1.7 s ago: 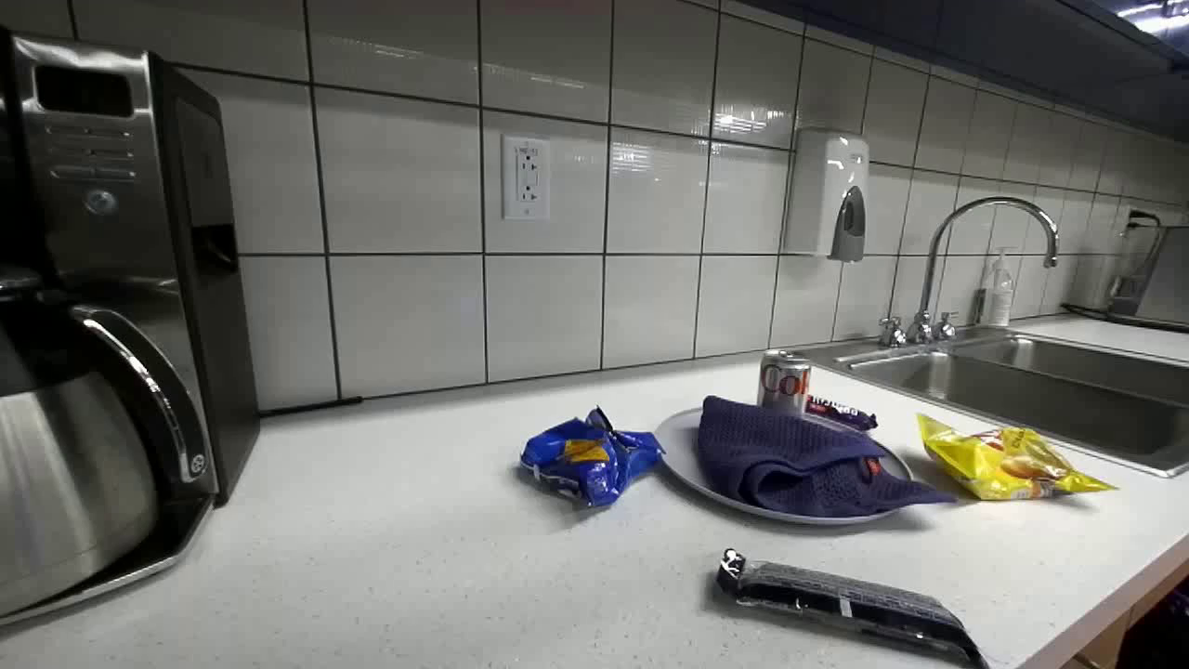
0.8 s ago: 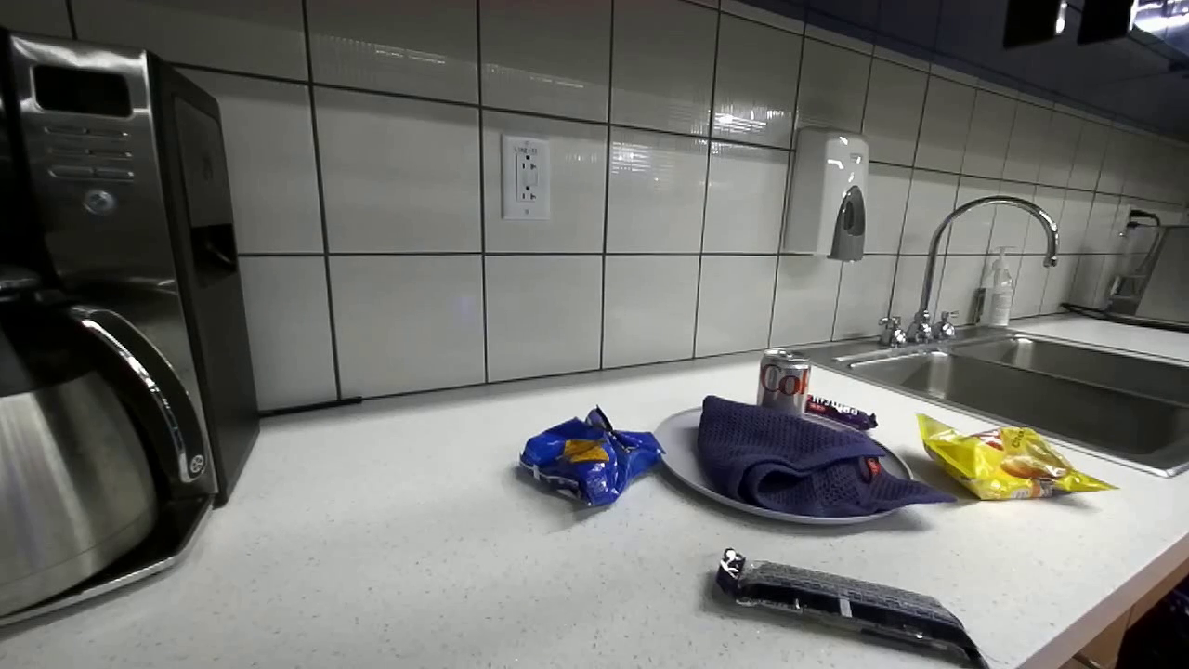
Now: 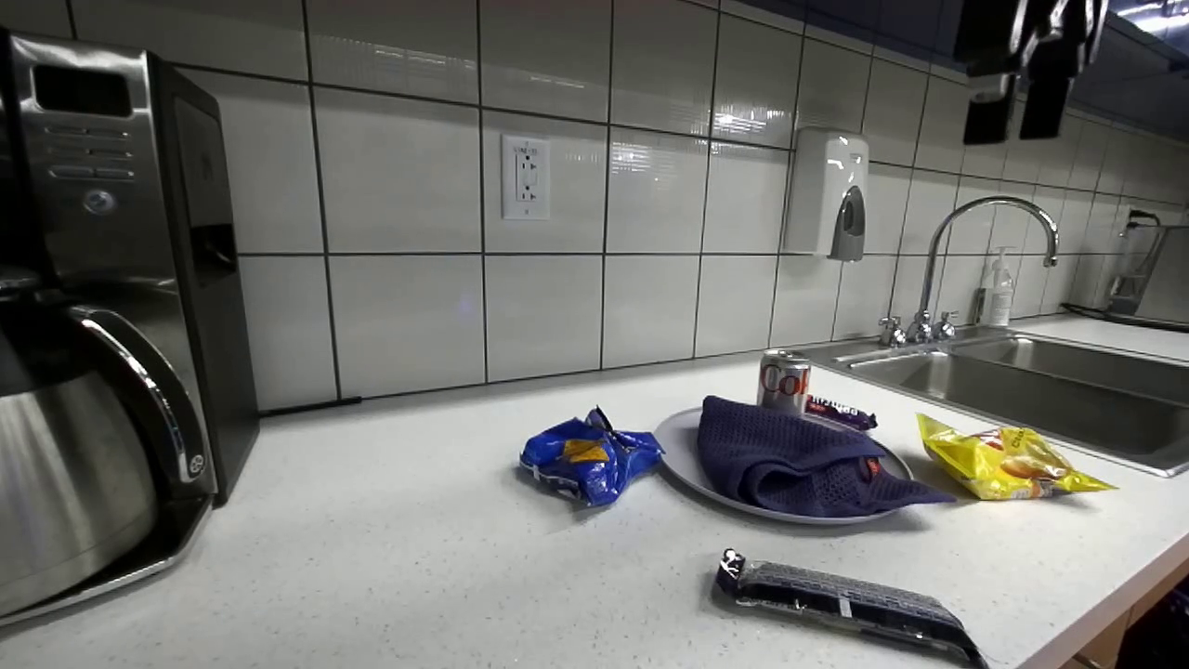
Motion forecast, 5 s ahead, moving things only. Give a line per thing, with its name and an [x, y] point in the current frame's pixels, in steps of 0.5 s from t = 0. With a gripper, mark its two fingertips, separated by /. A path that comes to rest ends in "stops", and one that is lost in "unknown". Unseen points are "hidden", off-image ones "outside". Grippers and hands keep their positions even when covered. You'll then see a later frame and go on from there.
gripper: [1030, 139]/[987, 145] [986, 195]/[947, 202] [945, 248]/[908, 259] [908, 303]/[870, 315] [872, 322]/[831, 333] [847, 326]/[808, 338] [820, 337]/[781, 350] [807, 350]/[769, 363] [808, 350]/[769, 363] [805, 353]/[767, 367] [799, 371]/[758, 382]

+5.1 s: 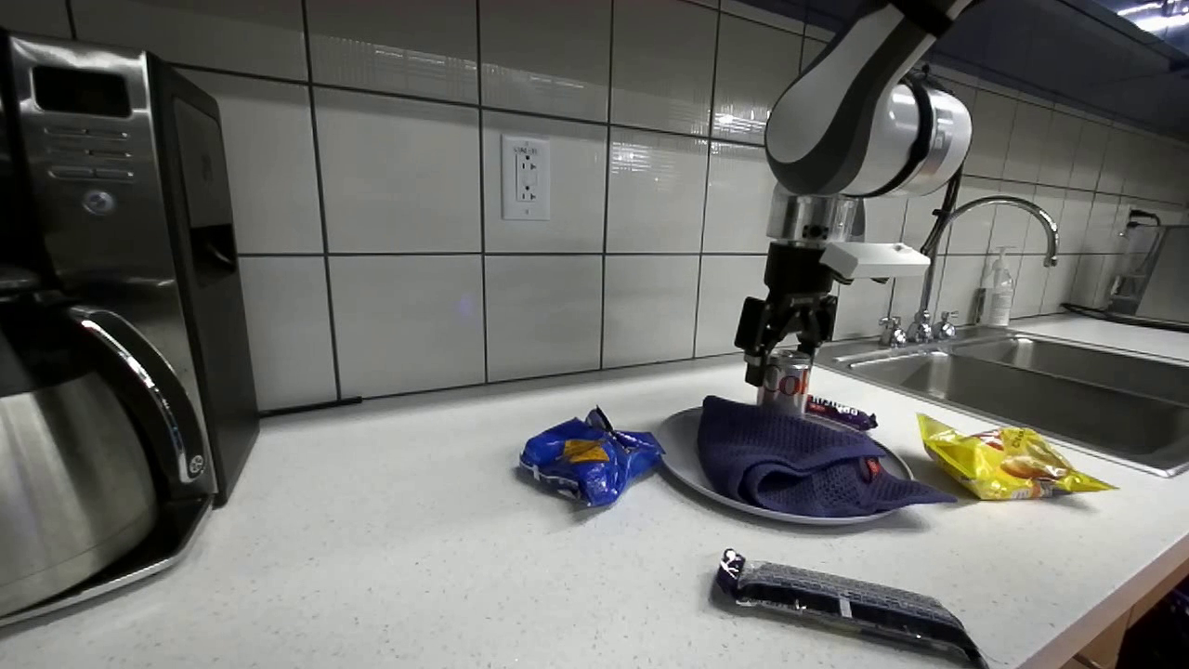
silver Diet Coke can: [782, 390] [782, 390] [778, 390] [768, 384] [754, 368] [745, 356] [736, 357] [730, 364] stops
gripper: [798, 374]/[757, 386] [788, 383]/[751, 393] [782, 388]/[754, 396] [776, 384]/[748, 391] [760, 360]/[732, 366] [755, 348]/[727, 353] [744, 349]/[718, 354] [738, 357]/[712, 361] [737, 359]/[711, 363] [743, 352]/[704, 358] [741, 355]/[701, 361]

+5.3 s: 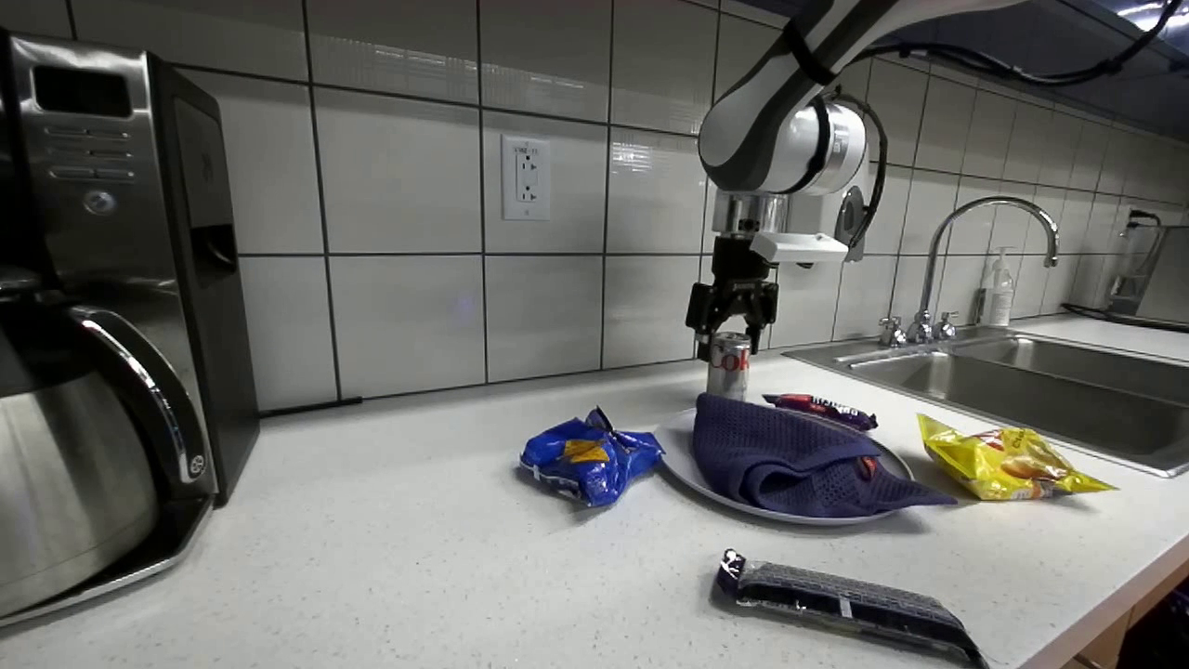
gripper: [747, 353]/[708, 362] [780, 343]/[739, 354] [788, 350]/[745, 362] [792, 356]/[747, 369] [792, 357]/[748, 370] [791, 368]/[747, 382] [786, 391]/[742, 406] [793, 418]/[753, 436] [805, 438]/[770, 458] [810, 445]/[776, 467] [798, 459]/[782, 470]

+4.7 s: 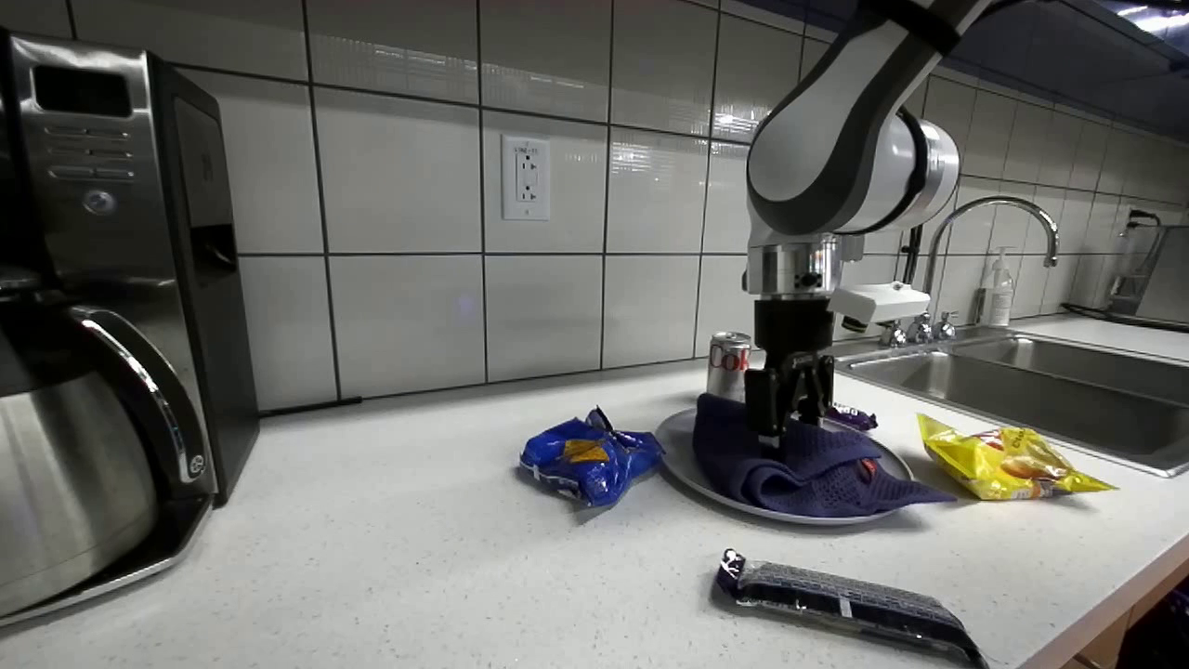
dark blue cloth: [797, 461] [797, 463] [794, 458] [794, 426] [800, 385] [836, 363] [872, 340] [901, 329] [917, 342] [918, 356] [904, 382]
gripper: [807, 450]/[777, 469] [794, 462]/[784, 468] [789, 459]/[786, 461] [779, 410]/[776, 411] [792, 364]/[788, 365] [823, 323]/[818, 324] [865, 307]/[861, 308] [903, 308]/[898, 309] [914, 322]/[909, 323] [912, 337]/[907, 338] [904, 357]/[896, 359]

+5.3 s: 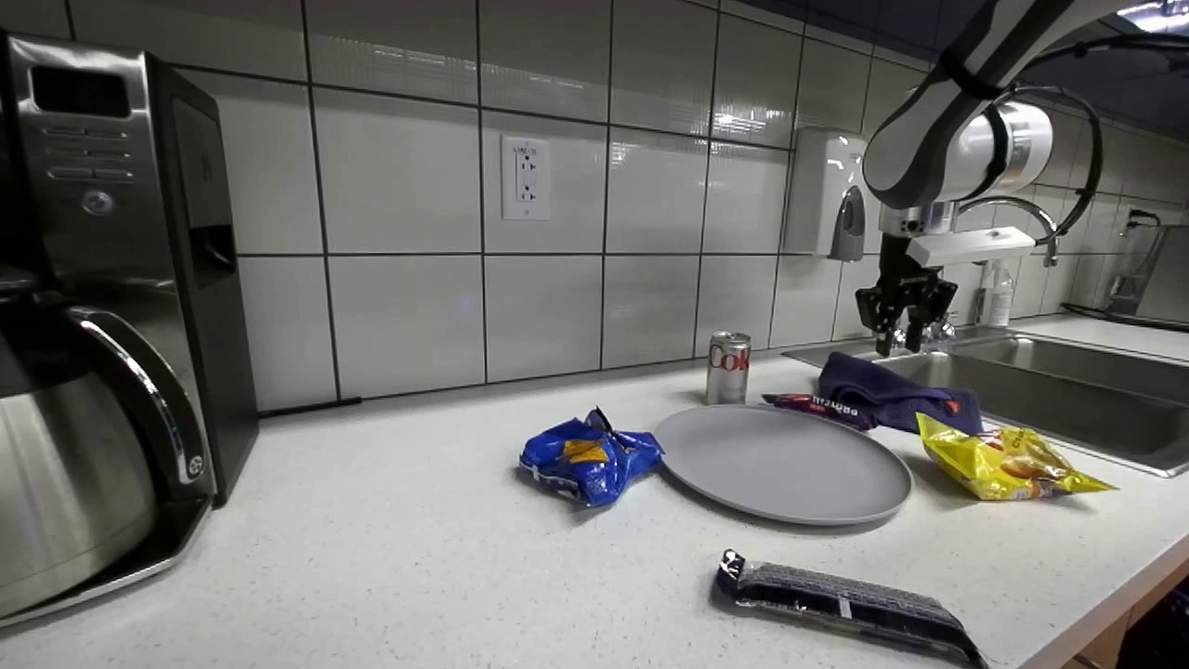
gripper: [912, 350]/[886, 355] [926, 313]/[875, 322] [918, 312]/[869, 322] [862, 337]/[830, 349] [846, 358]/[824, 372] [845, 357]/[823, 371] [841, 363]/[822, 379] [829, 379]/[819, 397] [825, 388]/[819, 408] [809, 387]/[805, 409] [803, 386]/[800, 408]

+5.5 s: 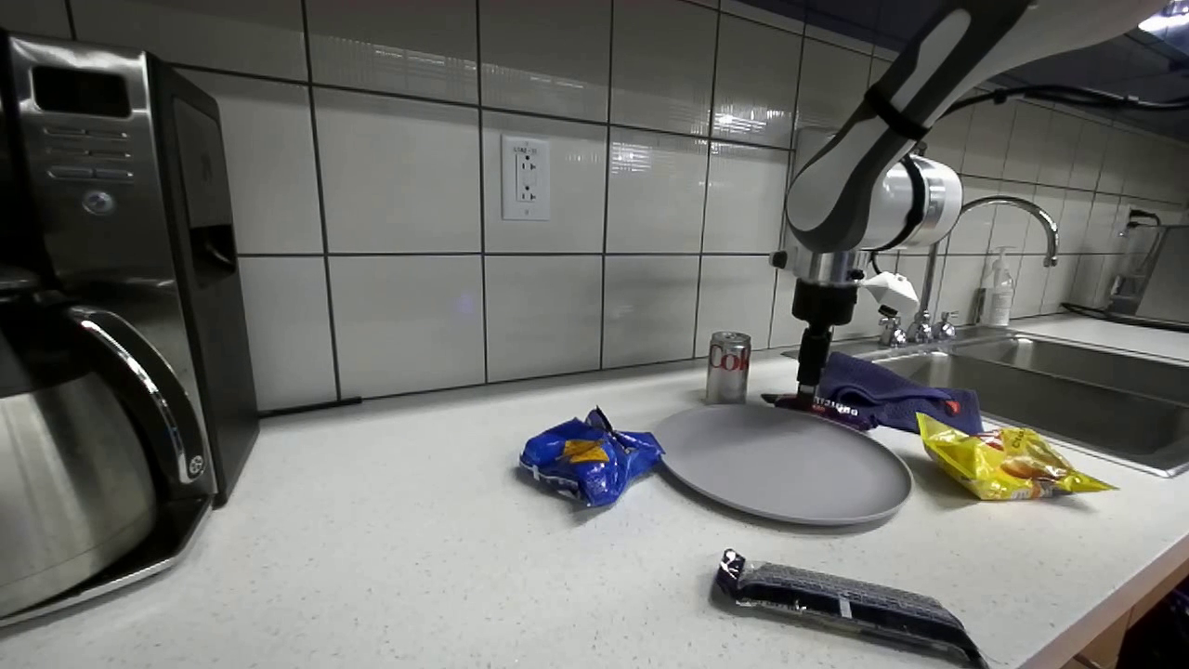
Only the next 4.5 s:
purple snack bar: [819, 411] [819, 411] [819, 411] [824, 407] [823, 403] [820, 375] [814, 366] [808, 376] [799, 394] [788, 415]
gripper: [808, 385]/[807, 408] [810, 387]/[810, 411] [813, 395]/[815, 418] [812, 408]/[813, 417] [812, 407]/[812, 411] [808, 379]/[809, 383] [802, 368]/[802, 372] [797, 379]/[798, 383] [787, 397]/[788, 402] [772, 417]/[773, 422]

